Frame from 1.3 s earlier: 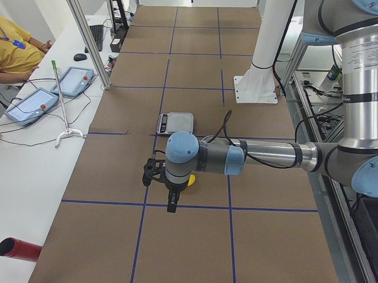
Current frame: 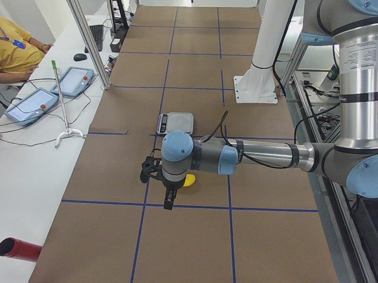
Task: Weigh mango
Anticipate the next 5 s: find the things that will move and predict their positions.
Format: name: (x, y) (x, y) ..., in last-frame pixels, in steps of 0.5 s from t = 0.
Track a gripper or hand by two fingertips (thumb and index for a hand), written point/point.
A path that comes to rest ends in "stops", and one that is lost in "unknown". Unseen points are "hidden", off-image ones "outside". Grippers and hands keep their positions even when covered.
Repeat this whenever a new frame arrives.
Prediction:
yellow mango: (182, 180) (182, 180) (182, 180) (182, 178) (182, 173) (181, 155) (179, 133) (178, 117) stops
black robot gripper: (168, 209)/(170, 194) (172, 200)/(174, 187) (177, 190)/(178, 180) (179, 184)/(180, 175) (179, 181)/(180, 171) (178, 162)/(179, 153) (177, 139)/(177, 132) (176, 123)/(176, 116) (176, 123)/(176, 116) (169, 120)/(171, 113) (158, 157)/(162, 147)

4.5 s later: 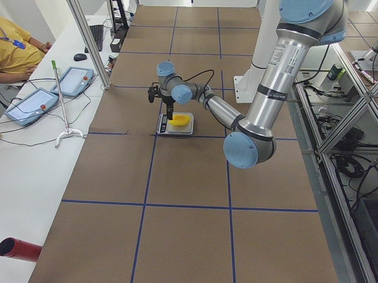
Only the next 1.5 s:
black robot gripper: (169, 119)/(171, 112) (159, 157)/(162, 146) (154, 188)/(158, 175) (163, 207)/(166, 192)
human hand on the right: (49, 42)/(53, 46) (47, 45)/(51, 45) (36, 39)/(39, 36) (4, 15)/(3, 9)

